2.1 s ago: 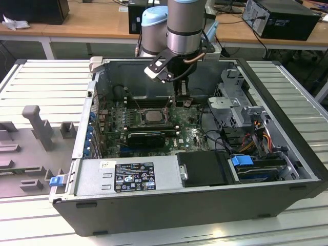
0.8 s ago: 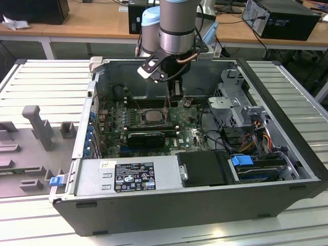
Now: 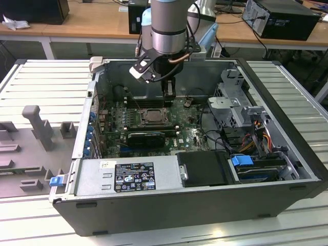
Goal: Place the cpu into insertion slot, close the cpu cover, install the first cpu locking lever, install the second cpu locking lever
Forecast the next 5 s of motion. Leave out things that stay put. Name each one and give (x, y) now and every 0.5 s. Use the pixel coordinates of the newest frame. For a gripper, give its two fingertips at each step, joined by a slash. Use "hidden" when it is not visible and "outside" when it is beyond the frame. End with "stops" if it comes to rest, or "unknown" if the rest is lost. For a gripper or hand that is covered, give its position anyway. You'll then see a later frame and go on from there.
gripper: (168, 106)/(168, 106) (166, 107)/(166, 106) (164, 107)/(164, 107) (162, 107)/(162, 107) (159, 107)/(159, 107) (158, 110)/(158, 110) (156, 111)/(156, 111) (155, 111)/(154, 111) (154, 110)/(154, 110) (154, 106)/(154, 106) (155, 99)/(155, 99)

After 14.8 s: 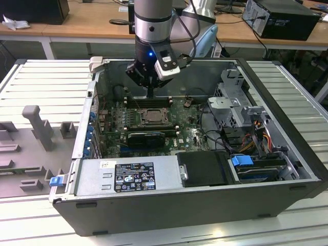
gripper: (150, 97)/(150, 97) (150, 97)/(150, 97) (150, 97)/(149, 97) (149, 97)/(149, 97) (149, 97)/(149, 97) (143, 98)/(143, 98) (142, 98)/(141, 98) (132, 99)/(132, 100) (129, 99)/(129, 99) (130, 97)/(130, 98) (137, 98)/(136, 98)

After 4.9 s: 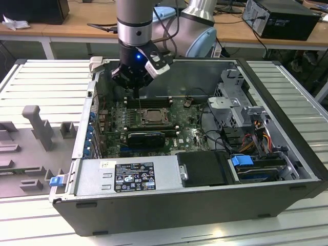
thin metal cpu locking lever: (139, 100) (143, 100) (146, 101) (151, 104) (151, 104) (151, 104) (152, 105) (152, 105) (153, 106) (153, 107) (153, 109)
gripper: (136, 97)/(136, 98) (138, 98)/(138, 98) (145, 98)/(145, 98) (147, 99)/(146, 99) (148, 100)/(148, 100) (152, 101)/(152, 101) (155, 101)/(155, 101) (156, 102)/(156, 102) (158, 103)/(158, 103) (158, 104)/(158, 104) (158, 106)/(158, 106)

